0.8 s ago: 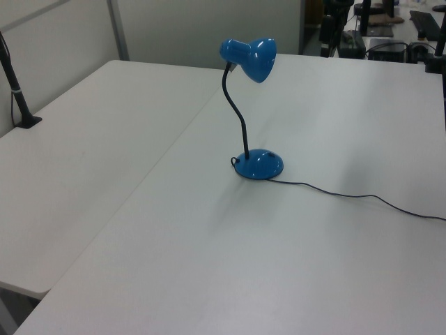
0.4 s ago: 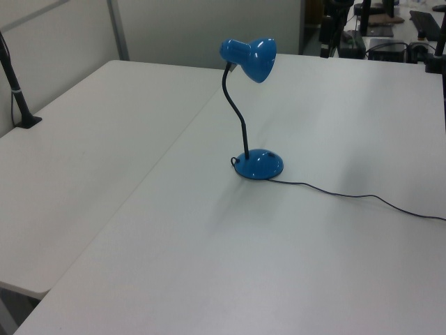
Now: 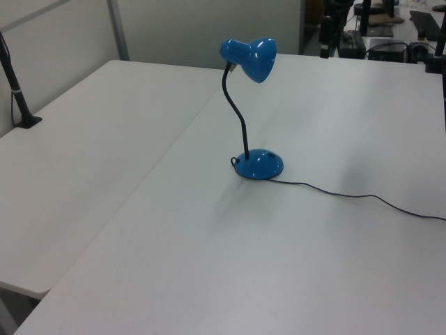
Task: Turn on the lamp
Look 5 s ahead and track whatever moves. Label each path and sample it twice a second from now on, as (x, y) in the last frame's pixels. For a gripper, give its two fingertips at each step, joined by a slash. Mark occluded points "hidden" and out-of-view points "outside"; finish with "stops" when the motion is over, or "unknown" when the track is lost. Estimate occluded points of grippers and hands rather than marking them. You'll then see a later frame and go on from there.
gripper: (335, 46)/(325, 58) (335, 46)/(325, 58) (333, 47)/(327, 59) (331, 54)/(331, 67) (333, 79)/(334, 90) (319, 108)/(319, 108) (292, 129)/(292, 130) (276, 147)/(275, 147) (270, 153)/(270, 153) stops

